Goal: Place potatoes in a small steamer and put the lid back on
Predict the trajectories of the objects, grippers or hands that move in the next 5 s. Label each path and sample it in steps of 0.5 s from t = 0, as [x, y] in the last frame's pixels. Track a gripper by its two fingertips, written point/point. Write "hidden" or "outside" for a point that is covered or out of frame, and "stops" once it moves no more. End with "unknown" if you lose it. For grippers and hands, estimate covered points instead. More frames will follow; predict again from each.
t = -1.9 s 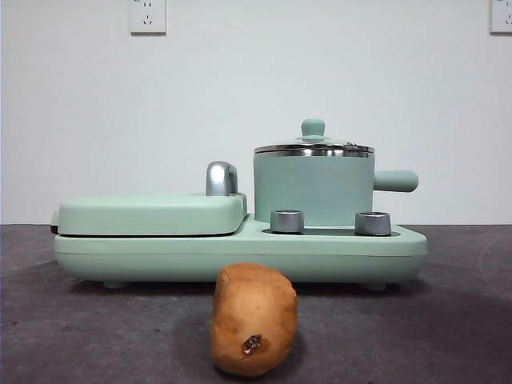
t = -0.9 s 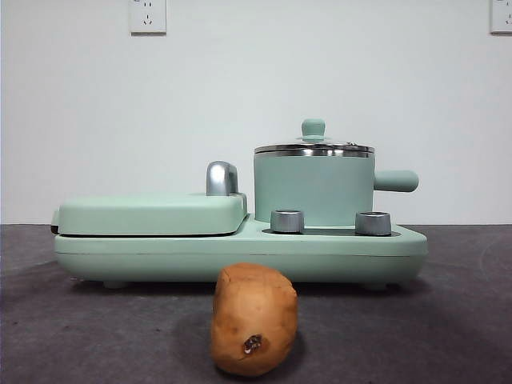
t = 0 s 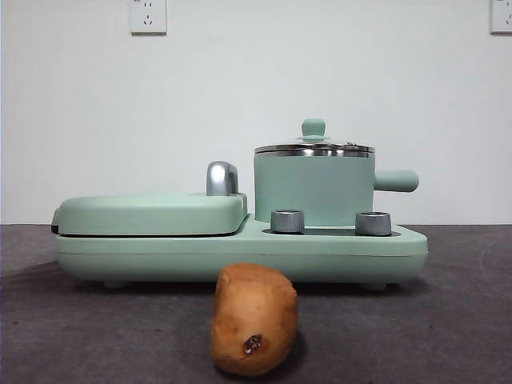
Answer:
glass lid with green knob: [314, 141] [314, 141] [314, 141] [314, 141] [314, 141] [314, 141] [314, 141] [315, 140] [317, 135] [301, 71] [246, 13]
left gripper: outside outside outside [244, 34]/[279, 5] [272, 91]/[318, 68] [289, 117]/[334, 103] [299, 135]/[342, 128] [305, 138]/[335, 133] [310, 127]/[329, 124] [290, 54]/[313, 49] outside

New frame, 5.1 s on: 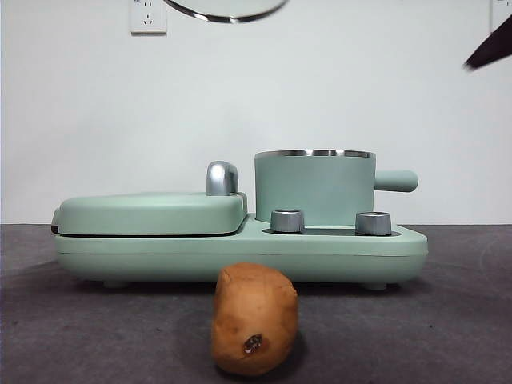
glass lid with green knob: [226, 0] [210, 0] hidden hidden hidden hidden hidden hidden hidden hidden [248, 41]
orange-brown potato: [254, 319] [254, 319] [254, 319] [258, 320] [237, 215] [279, 82] [310, 129] [318, 162] hidden hidden hidden
right gripper: [404, 0]/[466, 66] [288, 111]/[372, 164] [213, 262]/[317, 293] [214, 320]/[300, 332] [199, 214]/[271, 218] [253, 84]/[301, 93] [289, 132]/[327, 133] [297, 162]/[332, 163] [302, 140]/[351, 143] [382, 48]/[438, 55] [444, 0]/[506, 18]

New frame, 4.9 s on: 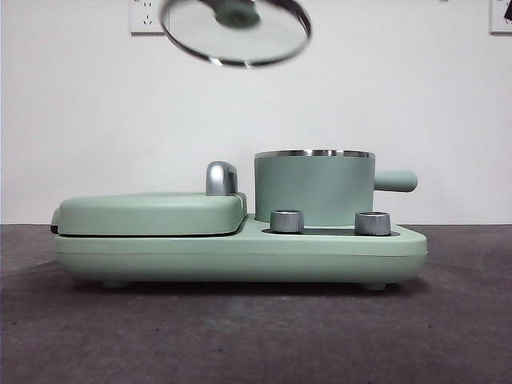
glass lid with green knob: [236, 27] [293, 93] [310, 123] [315, 134] [315, 139] stops
left gripper: [228, 10]/[253, 2] [283, 78]/[306, 72] [300, 114]/[321, 108] [306, 127]/[326, 122] [308, 135]/[327, 131] [309, 137]/[329, 133] [309, 137]/[327, 133] [288, 135]/[335, 127] [222, 38]/[278, 9] outside [21, 54]/[62, 2]

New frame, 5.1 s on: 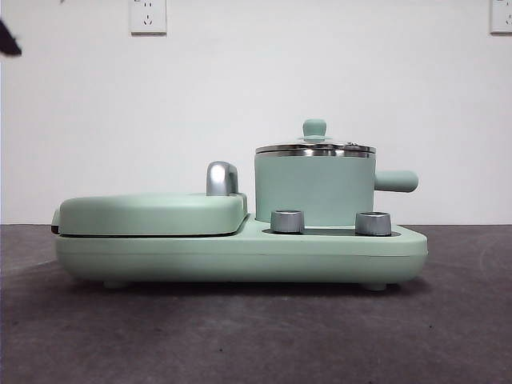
left gripper: [21, 54]/[62, 2] [42, 34]/[48, 24] [42, 34]/[47, 23] outside outside outside outside outside outside outside outside

